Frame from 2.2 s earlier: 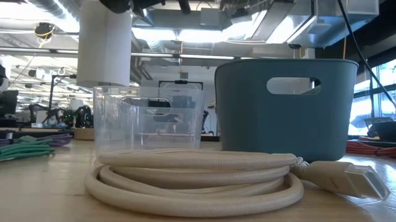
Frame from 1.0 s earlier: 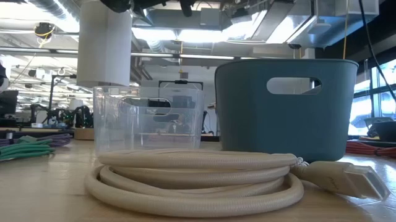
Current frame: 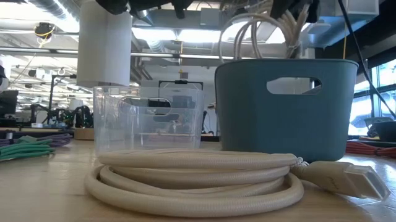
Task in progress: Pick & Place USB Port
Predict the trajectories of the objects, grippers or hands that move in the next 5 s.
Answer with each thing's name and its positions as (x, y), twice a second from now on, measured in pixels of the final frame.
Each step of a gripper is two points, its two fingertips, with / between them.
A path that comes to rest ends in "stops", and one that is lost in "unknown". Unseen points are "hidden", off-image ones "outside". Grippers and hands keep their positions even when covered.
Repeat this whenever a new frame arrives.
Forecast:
thin white coiled cable: (265, 42) (280, 83) (278, 103) (265, 108) (253, 113) (247, 115) stops
white braided coiled cable: (220, 182) (220, 182) (220, 182) (220, 182) (220, 182) (220, 182) (220, 182) (219, 182) (218, 182) (217, 183) (240, 166)
teal plastic bin: (285, 109) (291, 109) (294, 109) stops
clear plastic bin: (148, 122) (148, 122) (148, 122) (148, 122) (148, 122) (148, 122) (148, 122) (151, 116) (153, 109) (156, 102) (149, 111)
robot's left gripper: outside outside outside outside outside outside outside (84, 72)/outside (164, 123)/(107, 120) (118, 173)/(25, 184) (152, 172)/(104, 189)
robot's right gripper: (273, 20)/(273, 21) (283, 56)/(284, 56) (295, 104)/(296, 105) (277, 88)/(285, 100) (275, 47)/(280, 48) (280, 12)/(285, 11) outside outside stops

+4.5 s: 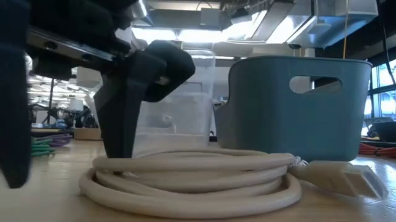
white braided coiled cable: (217, 183) (240, 166) (263, 149) (267, 124) hidden hidden hidden hidden hidden hidden hidden
clear plastic bin: (156, 102) (149, 111) (143, 119) (141, 121) stops
robot's left gripper: (118, 173)/(25, 184) (152, 172)/(104, 189) (158, 149)/(156, 150) (191, 38)/(190, 38) outside outside outside outside outside outside outside

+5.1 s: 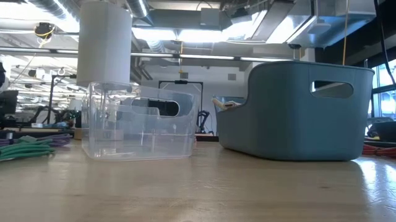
white braided coiled cable: hidden hidden hidden hidden hidden (278, 3) (287, 25) (285, 63) (282, 100) (280, 109) (277, 111)
robot's right gripper: outside outside outside outside outside outside (278, 3)/(278, 4) (268, 33)/(268, 34) (269, 96)/(269, 97) (263, 119)/(264, 121) (258, 107)/(266, 118)

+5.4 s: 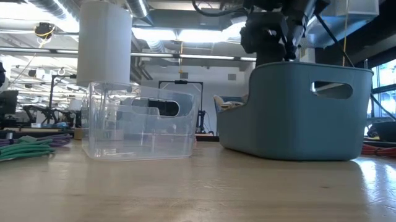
thin white coiled cable: (246, 114) (249, 114) (251, 114) (251, 114) (251, 114) (251, 114) (251, 114) (243, 114) (234, 114) hidden hidden
white braided coiled cable: (275, 112) (278, 113) (280, 113) (280, 113) (280, 113) (280, 113) (280, 113) (272, 112) (263, 112) hidden hidden
teal plastic bin: (299, 112) (303, 115) (304, 117) (304, 117) (304, 117) (304, 117) (304, 117) (299, 115) (293, 113) (286, 109) (280, 104)
clear plastic bin: (140, 121) (140, 121) (140, 121) (140, 121) (140, 121) (140, 121) (140, 121) (148, 122) (157, 123) stops
robot's left gripper: outside outside outside outside (107, 7)/outside (47, 78)/(47, 78) (46, 118)/(46, 118) (83, 120)/(83, 120) (118, 112)/(118, 112) (133, 107)/(133, 107) (134, 107)/(134, 107)
robot's right gripper: (255, 86)/(261, 95) (266, 94)/(272, 100) (279, 97)/(285, 104) (278, 52)/(282, 52) (334, 66)/(334, 66) (351, 91)/(351, 91) (324, 99)/(324, 99) (304, 108)/(304, 108) (291, 102)/(291, 102) (289, 94)/(289, 94) (296, 89)/(296, 90)

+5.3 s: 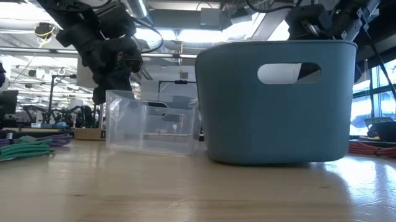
teal plastic bin: (276, 102) (285, 104) stops
robot's left gripper: (136, 107)/(136, 107) (127, 110)/(127, 110) (81, 128)/(81, 128) (61, 115)/(61, 115) (71, 96)/(71, 96) (72, 95)/(72, 94) (72, 95)/(72, 95) (69, 94)/(69, 94) (115, 58)/(115, 57) outside outside
robot's right gripper: (297, 87)/(297, 87) (311, 98)/(311, 98) (343, 106)/(343, 106) (360, 106)/(360, 106) (355, 114)/(367, 120) (361, 141)/(379, 146) (365, 150)/(377, 153) (338, 119)/(339, 119) (290, 28)/(290, 28) outside outside

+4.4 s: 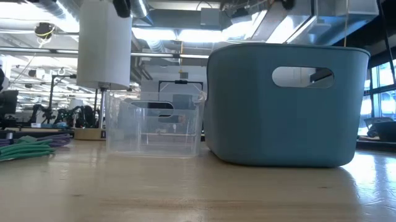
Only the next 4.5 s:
red coiled cable: hidden hidden hidden hidden hidden hidden (168, 59) (168, 79) (187, 23) (168, 60)
robot's left gripper: outside outside outside outside outside outside (171, 61)/(173, 59) (163, 95)/(165, 93) outside (169, 63)/(170, 62)
robot's right gripper: outside outside outside outside outside outside/(263, 3) (282, 6)/(285, 18) (290, 16)/(293, 26) (293, 19)/(296, 29) (296, 22)/(299, 31)

